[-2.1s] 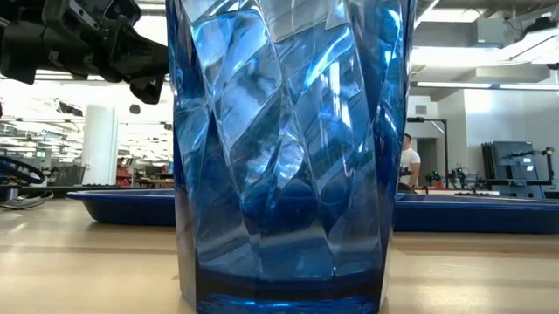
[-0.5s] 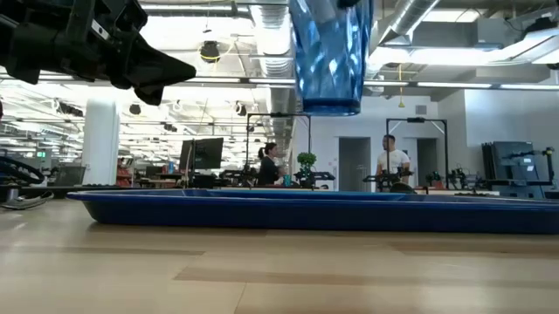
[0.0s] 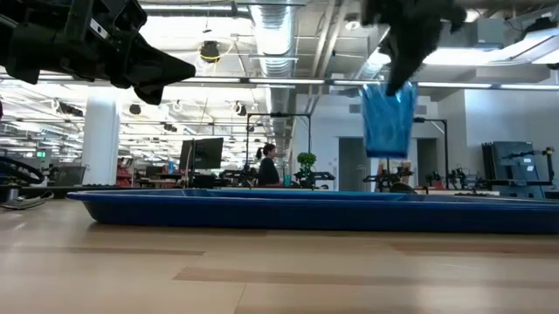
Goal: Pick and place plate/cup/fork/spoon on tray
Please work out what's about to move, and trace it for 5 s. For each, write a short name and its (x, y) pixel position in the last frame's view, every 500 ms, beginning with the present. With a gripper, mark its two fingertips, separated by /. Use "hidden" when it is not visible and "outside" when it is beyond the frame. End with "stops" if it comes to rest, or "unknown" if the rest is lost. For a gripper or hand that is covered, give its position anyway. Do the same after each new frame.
blue translucent cup: (388, 120) (398, 153) (398, 169) (397, 172) stops
robot's right gripper: (390, 93)/(390, 93) (395, 124)/(394, 124) (391, 141)/(391, 141) (389, 143)/(389, 143) (386, 142)/(387, 143) (385, 142)/(386, 143) (380, 121)/(382, 122) (356, 97)/(356, 98) (309, 146)/(310, 146) (331, 199)/(331, 198) (335, 200)/(335, 200)

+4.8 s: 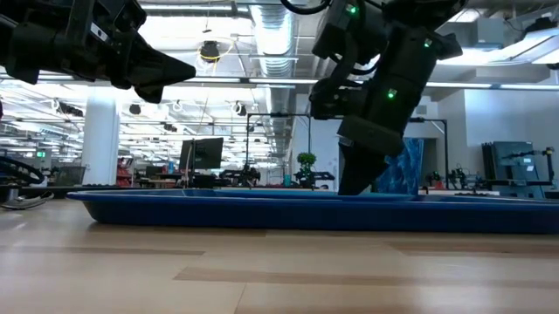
robot's left gripper: (195, 72)/(195, 72) (195, 71)/(195, 71) (195, 71)/(195, 71) (195, 71)/(195, 71) (195, 75)/(195, 75) (193, 74)/(193, 74) (178, 87)/(178, 87) (47, 99)/(47, 99) (0, 159)/(2, 159) outside outside
robot's right gripper: (338, 201)/(339, 201) (334, 199)/(334, 199) (341, 202)/(342, 202) (344, 201)/(345, 199) (336, 149)/(337, 149) (328, 99)/(328, 99) (332, 63)/(332, 63) (337, 55)/(337, 55) (344, 42)/(344, 43) (343, 47)/(342, 47) (343, 47)/(342, 48)

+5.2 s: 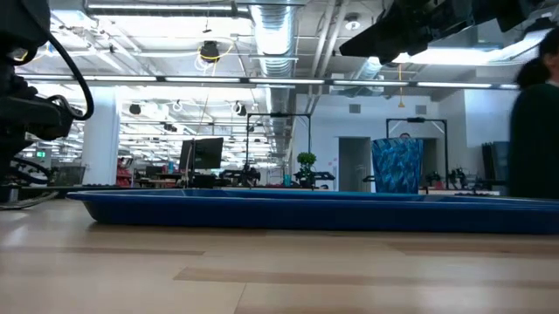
silver spoon: (21, 202) (58, 171) (146, 166) (187, 179) (187, 195) stops
robot's left gripper: outside (34, 170)/(34, 170) (159, 148)/(160, 148) (179, 196)/(180, 195) (186, 198)/(188, 197) (182, 199)/(185, 198) (183, 193)/(186, 192) (215, 173)/(216, 172) (207, 202)/(207, 202) (204, 202)/(204, 202) (209, 189)/(209, 189)

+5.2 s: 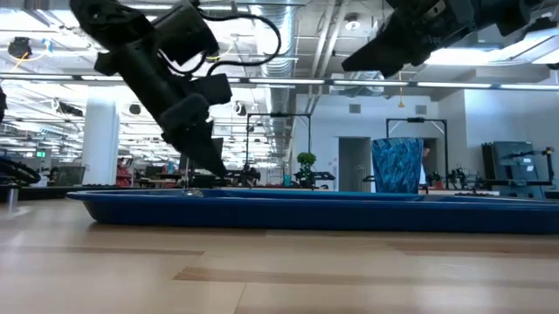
iridescent fork: hidden hidden hidden hidden hidden hidden hidden hidden (474, 168) (294, 236) (267, 239)
robot's left gripper: (225, 176)/(225, 176) (213, 192)/(213, 192) (226, 192)/(226, 192) (239, 149)/(239, 149) (228, 80)/(228, 80) (221, 70)/(221, 70) (214, 66)/(214, 66) (209, 62)/(209, 62) (208, 63)/(208, 63) (207, 69)/(207, 69) (206, 73)/(206, 73)
robot's right gripper: (345, 63)/(344, 63) (356, 71)/(356, 72) (357, 74)/(357, 75) (384, 97)/(384, 97) outside outside outside outside (418, 147)/(418, 149) (218, 217)/(221, 218) (195, 189)/(211, 196)

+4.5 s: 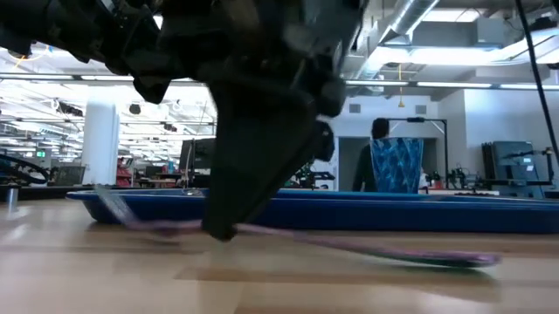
iridescent fork: (294, 236) (267, 239) (262, 240) (262, 240) (262, 240) (263, 240) (250, 245) (215, 195) (177, 131) (150, 106) (141, 138)
robot's left gripper: (207, 69)/(207, 69) (206, 73)/(206, 73) (184, 66)/(184, 66) (202, 86)/(201, 86) (236, 176)/(210, 174) (239, 237)/(218, 245) (202, 246)/(199, 247) (120, 181)/(119, 181) (128, 151)/(127, 151) (158, 104)/(158, 104) (145, 122)/(145, 122)
robot's right gripper: (218, 217)/(221, 218) (195, 189)/(211, 196) (333, 85)/(332, 86) (401, 51)/(399, 52) (425, 42)/(423, 43) (423, 41)/(422, 42) (423, 41)/(422, 43) (424, 43)/(423, 44) (425, 43)/(424, 44) (428, 53)/(427, 54) (430, 53)/(428, 54)

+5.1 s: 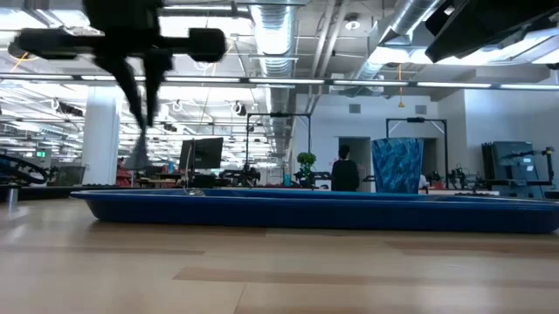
iridescent fork: (140, 144) (192, 150) (197, 165) (202, 181) (207, 193) (211, 200) stops
robot's left gripper: (146, 127)/(146, 127) (195, 139)/(194, 139) (196, 156)/(195, 156) (208, 176)/(208, 176) (209, 190)/(208, 190) (210, 190)/(206, 190) (208, 183)/(206, 183) (219, 134)/(219, 134) (210, 75)/(210, 75) (133, 135)/(133, 135) (74, 202)/(74, 202)
robot's right gripper: (429, 53)/(428, 54) (429, 53)/(428, 54) (428, 51)/(427, 52) (427, 48)/(426, 49) (428, 47)/(427, 48) (428, 46)/(427, 47) (428, 47)/(427, 48) (418, 54)/(418, 54) (402, 68)/(402, 68) (450, 89)/(450, 89) (460, 86)/(460, 86)

